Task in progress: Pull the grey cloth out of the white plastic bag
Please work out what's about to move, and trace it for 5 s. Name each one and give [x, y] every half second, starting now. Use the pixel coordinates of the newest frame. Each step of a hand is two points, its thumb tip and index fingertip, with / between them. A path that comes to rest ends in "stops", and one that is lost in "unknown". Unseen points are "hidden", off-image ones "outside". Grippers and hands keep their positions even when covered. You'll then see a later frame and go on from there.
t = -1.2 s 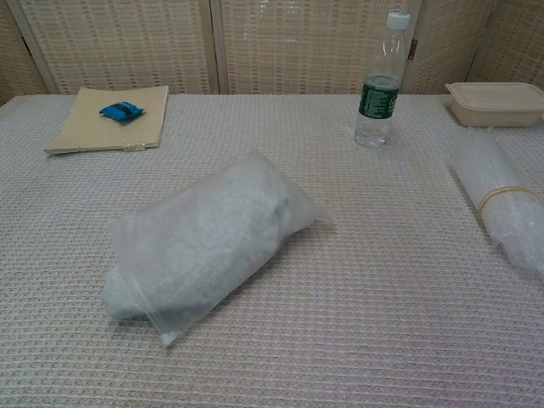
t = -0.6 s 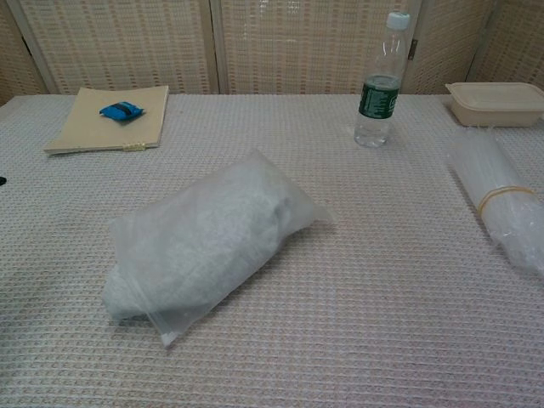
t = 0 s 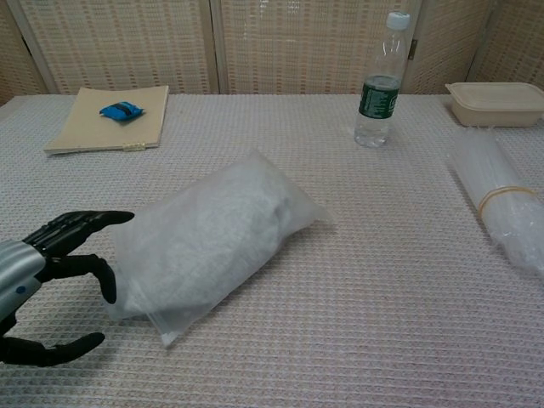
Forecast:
translucent white plastic bag: [211, 238] [211, 238] [211, 238] [208, 239] [205, 239] [192, 248] [192, 248] [192, 245] [191, 243] [195, 239] [234, 226]
grey cloth: [201, 244] [202, 244] [201, 243] [199, 243] [196, 242] [181, 251] [181, 250] [181, 248] [179, 245] [175, 244] [153, 245]
left robot hand: [103, 337]/[111, 302] [123, 318]/[128, 287] [125, 311]/[127, 286] [117, 305]/[113, 289] [109, 298]/[101, 290] [86, 301]/[78, 293] [90, 294]/[83, 286] [89, 284]/[82, 276] [85, 274]/[78, 267] [71, 262]/[64, 254] [52, 244]/[45, 235]
right robot hand: outside outside outside outside outside [542, 243]/[505, 145] [399, 249]/[383, 210] [340, 241]/[335, 219] [308, 233]/[307, 216] [308, 226]/[308, 218] [341, 203]/[341, 195]

